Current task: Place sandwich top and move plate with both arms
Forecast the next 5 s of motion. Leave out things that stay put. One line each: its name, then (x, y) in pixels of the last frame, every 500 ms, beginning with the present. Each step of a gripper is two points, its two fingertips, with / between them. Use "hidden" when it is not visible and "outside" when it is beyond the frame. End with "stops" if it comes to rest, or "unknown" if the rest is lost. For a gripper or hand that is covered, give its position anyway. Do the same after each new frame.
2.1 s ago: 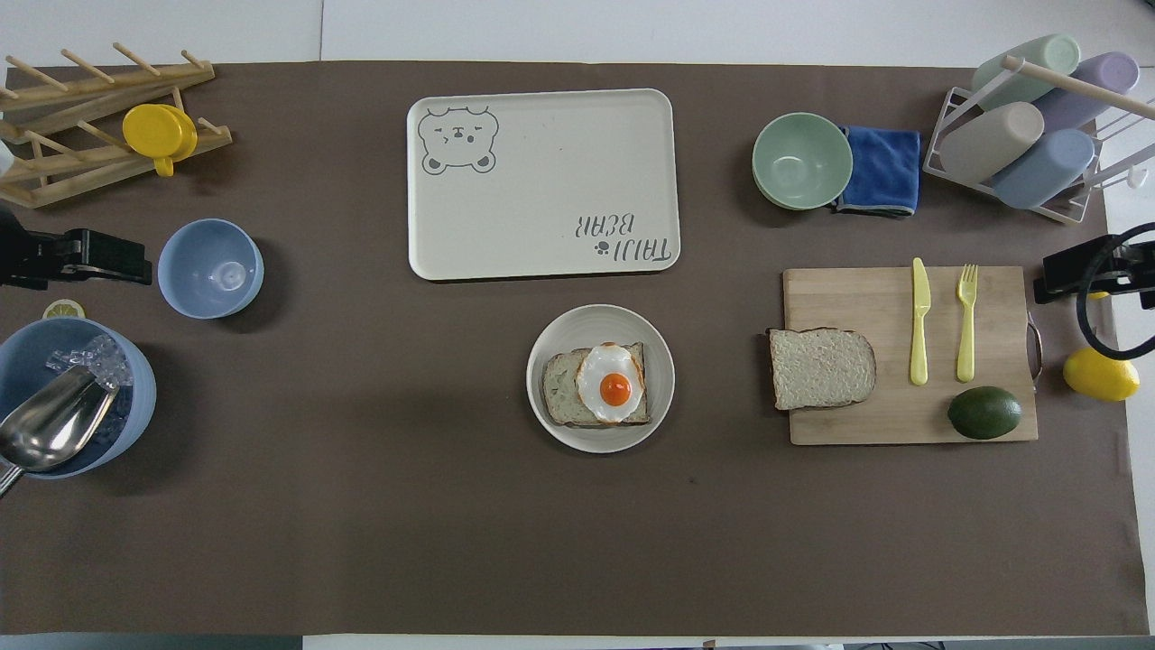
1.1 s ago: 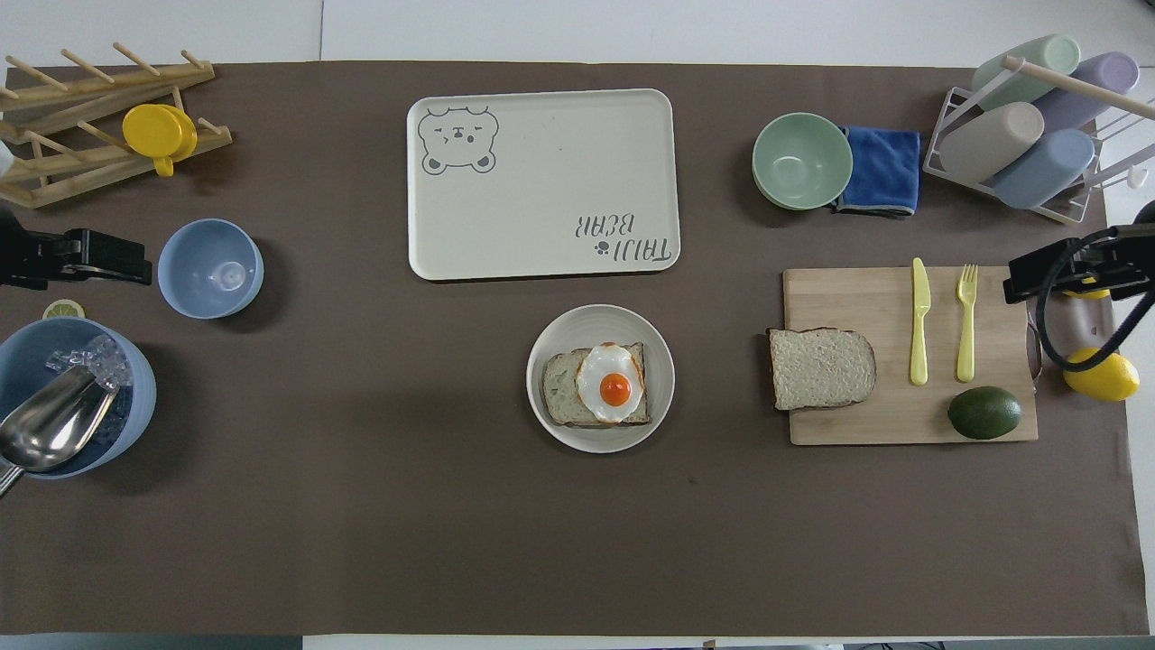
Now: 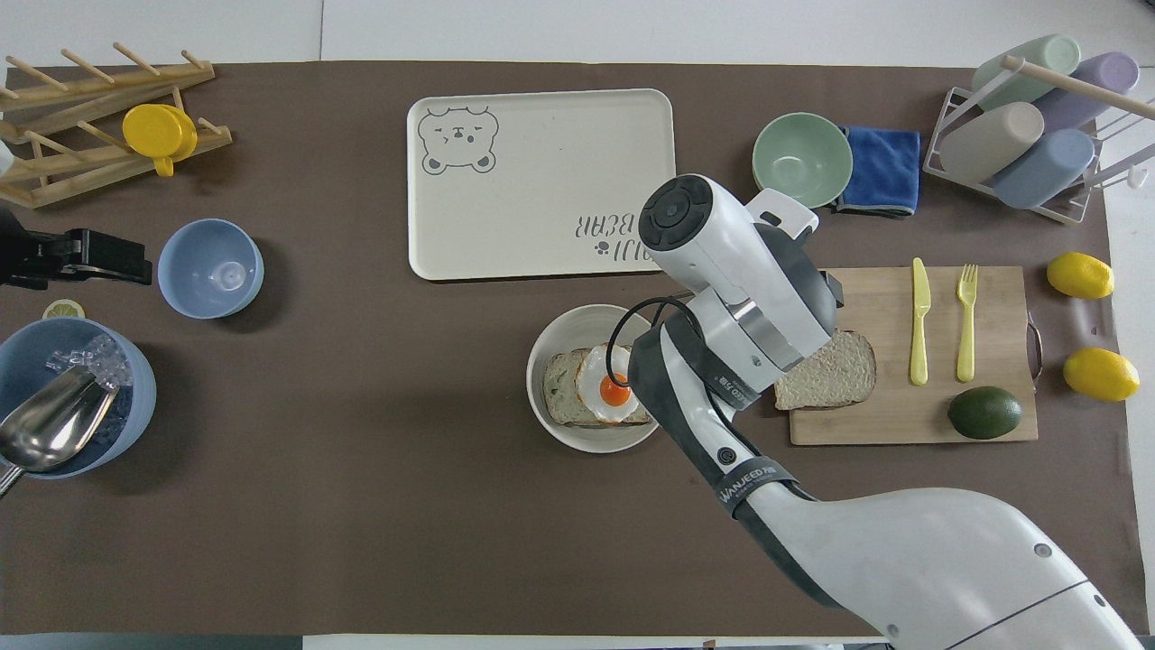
plain bread slice: (821, 368) (821, 368) (821, 368) (821, 368) (820, 368) (798, 361) (725, 351) (628, 353) (603, 359) hidden hidden
robot's left gripper: (140, 271)/(41, 276) (142, 271)/(43, 276) (148, 271)/(49, 275) (141, 271)/(42, 276) (141, 271)/(42, 276) (141, 271)/(42, 276) (141, 271)/(42, 276) (142, 271)/(43, 276) (139, 272)/(39, 277) (147, 294)/(51, 301) (159, 308)/(65, 315)
robot's right gripper: (817, 309)/(748, 320) (814, 336)/(748, 344) (818, 355)/(758, 363) (814, 362)/(761, 369) (802, 368)/(774, 372) (782, 357)/(772, 358) (677, 355)/(670, 357) (614, 365)/(606, 366) (595, 369)/(587, 369) (592, 366)/(569, 366) (612, 362)/(543, 360)

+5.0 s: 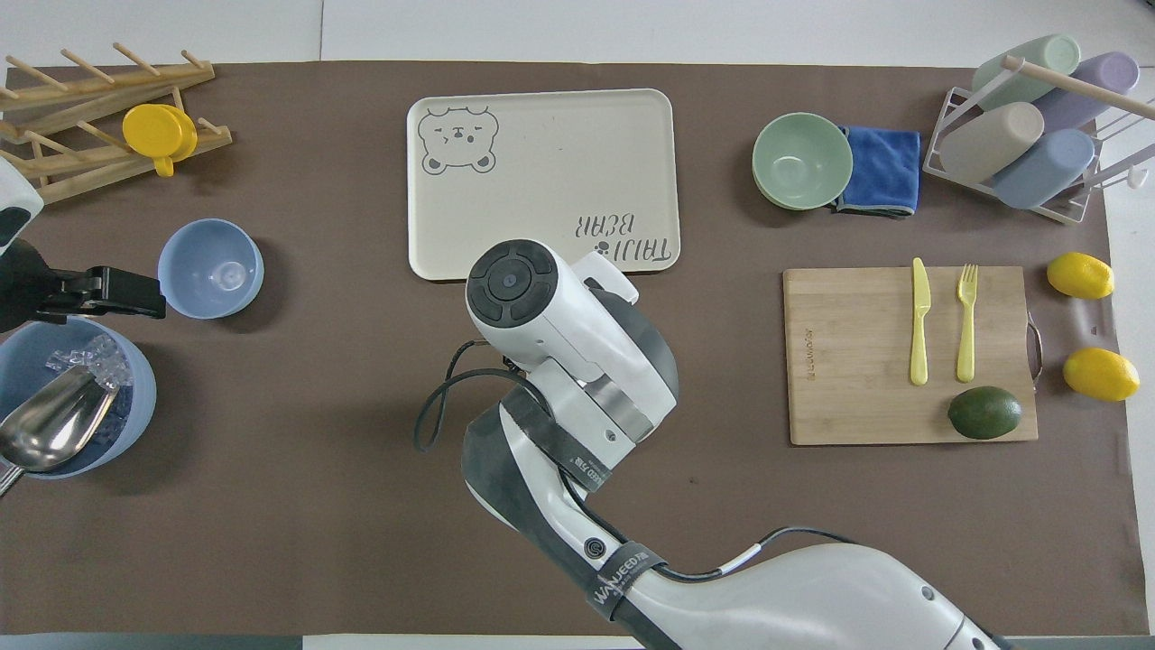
robot's left gripper: (159, 308)/(65, 315) (204, 317)/(120, 324) (324, 325)/(251, 333) (459, 346)/(390, 353) (530, 364)/(467, 366) (538, 364)/(480, 365) (538, 365)/(501, 367) (536, 365)/(510, 367) (534, 364)/(523, 365) (532, 364)/(530, 364) (530, 355)/(527, 356)
robot's right gripper: (612, 362)/(543, 360) (737, 286)/(659, 277) (946, 275)/(856, 265) (1079, 297)/(980, 295) (1107, 318)/(1006, 314) outside/(1066, 300) outside/(1064, 290) stops

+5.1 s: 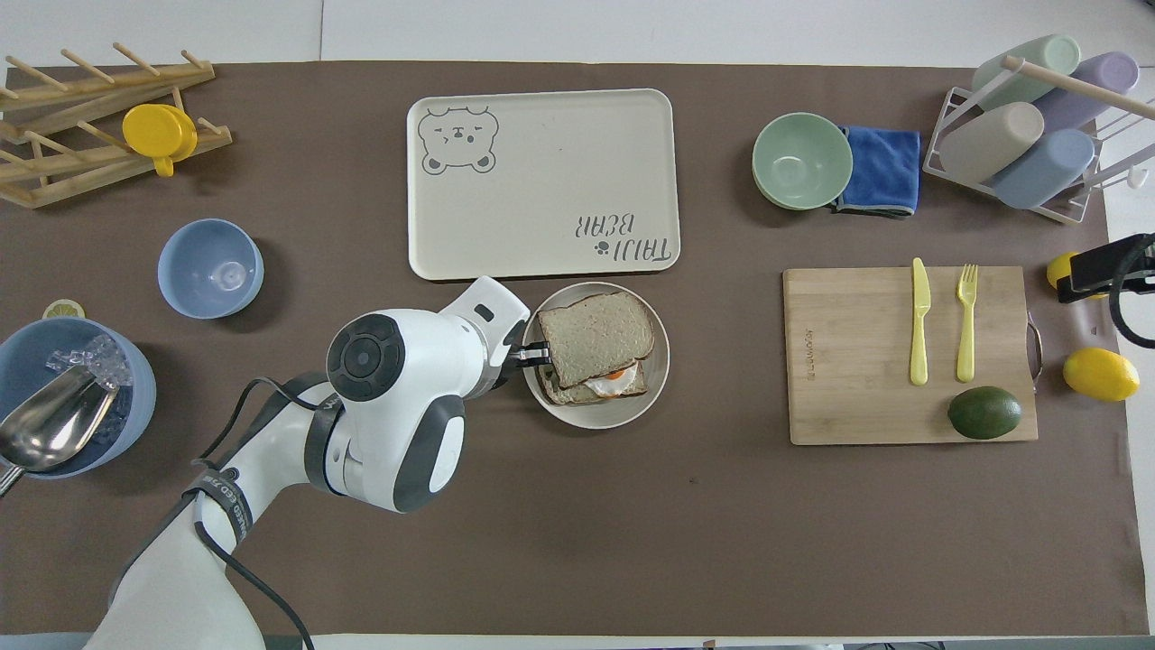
plain bread slice: (596, 338) (565, 248) (547, 181) stops
round white plate: (596, 356) (569, 270) (554, 204) stops
bread slice with fried egg: (590, 363) (566, 279) (550, 211) stops
robot's left gripper: (528, 352)/(525, 352) (490, 272)/(487, 273) (479, 212)/(476, 213) (480, 203)/(478, 204) (487, 200)/(485, 201) (500, 201)/(473, 207) (501, 198)/(444, 211) (446, 192)/(383, 209) (294, 197)/(218, 216) (171, 265)/(74, 281) (173, 301)/(78, 302)

